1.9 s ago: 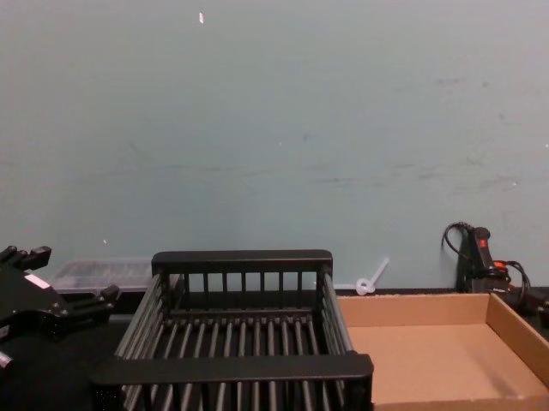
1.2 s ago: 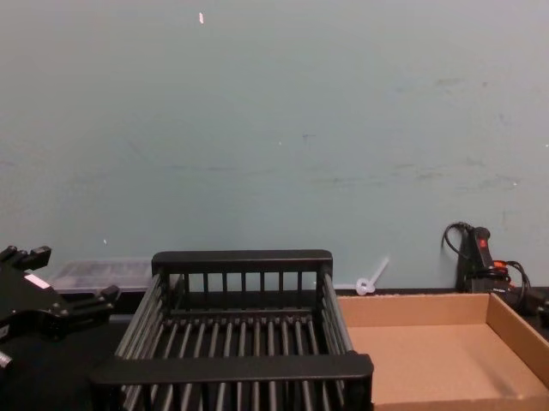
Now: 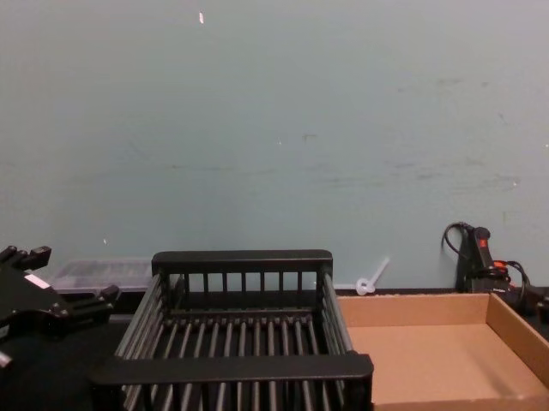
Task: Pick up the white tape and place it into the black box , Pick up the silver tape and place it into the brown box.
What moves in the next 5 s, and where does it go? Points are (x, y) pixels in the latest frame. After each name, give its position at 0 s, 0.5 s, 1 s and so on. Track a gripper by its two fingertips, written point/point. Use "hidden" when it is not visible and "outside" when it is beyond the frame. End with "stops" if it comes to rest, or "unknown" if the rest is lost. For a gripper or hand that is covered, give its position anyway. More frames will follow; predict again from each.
robot's right gripper: (532, 285)/outside (547, 281)/outside outside outside outside outside outside outside outside outside outside

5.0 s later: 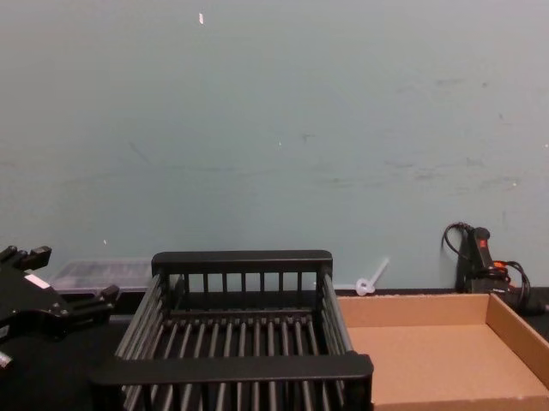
white tape roll: hidden hidden hidden hidden (539, 399) (481, 360) (409, 311) (338, 273) (294, 288) (282, 302) (283, 346)
robot's right gripper: outside outside outside outside outside (510, 294)/(516, 292) (433, 248)/(439, 245) (358, 241)/(363, 239) (312, 256)/(317, 253) (302, 260)/(307, 257) (296, 263)/(310, 254)

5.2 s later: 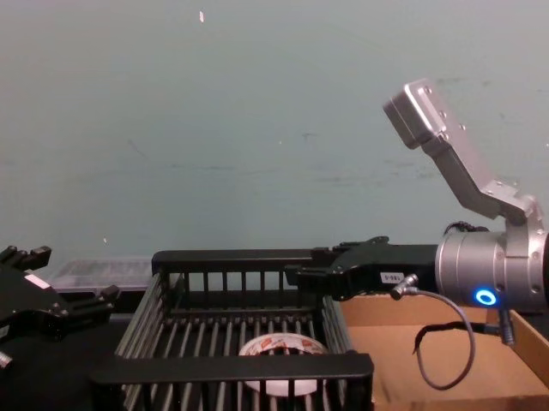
robot's right gripper: (291, 265)/(314, 252) (281, 269)/(325, 245) (309, 247)/(355, 225) (378, 273)/(424, 248) (415, 352)/(461, 323) outside/(455, 395) outside outside outside outside outside

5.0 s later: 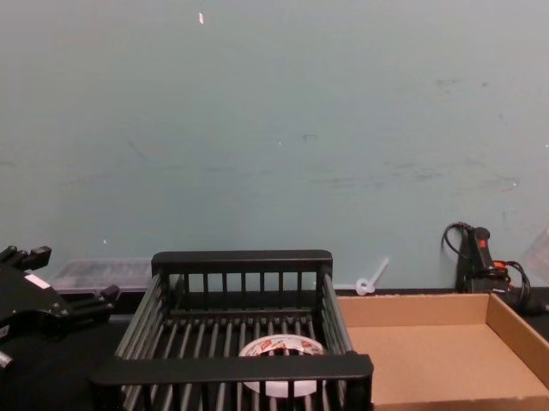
silver tape roll: hidden hidden hidden hidden hidden (441, 391) (445, 336) (445, 329) (447, 327) (459, 342) (473, 355)
robot's right gripper: outside outside outside outside outside (443, 365)/(452, 358) (451, 312)/(460, 307) (451, 305)/(460, 301) (451, 304)/(460, 300) (450, 305)/(460, 300) (436, 309)/(468, 296)

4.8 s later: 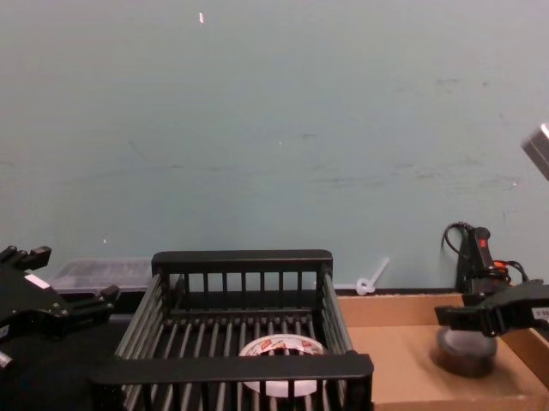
silver tape roll: (467, 351) (480, 359) stops
robot's right gripper: (441, 307)/(464, 298) (431, 312)/(474, 294) (432, 305)/(480, 286) (470, 253)/(531, 237) (508, 280)/outside (521, 281)/outside stops

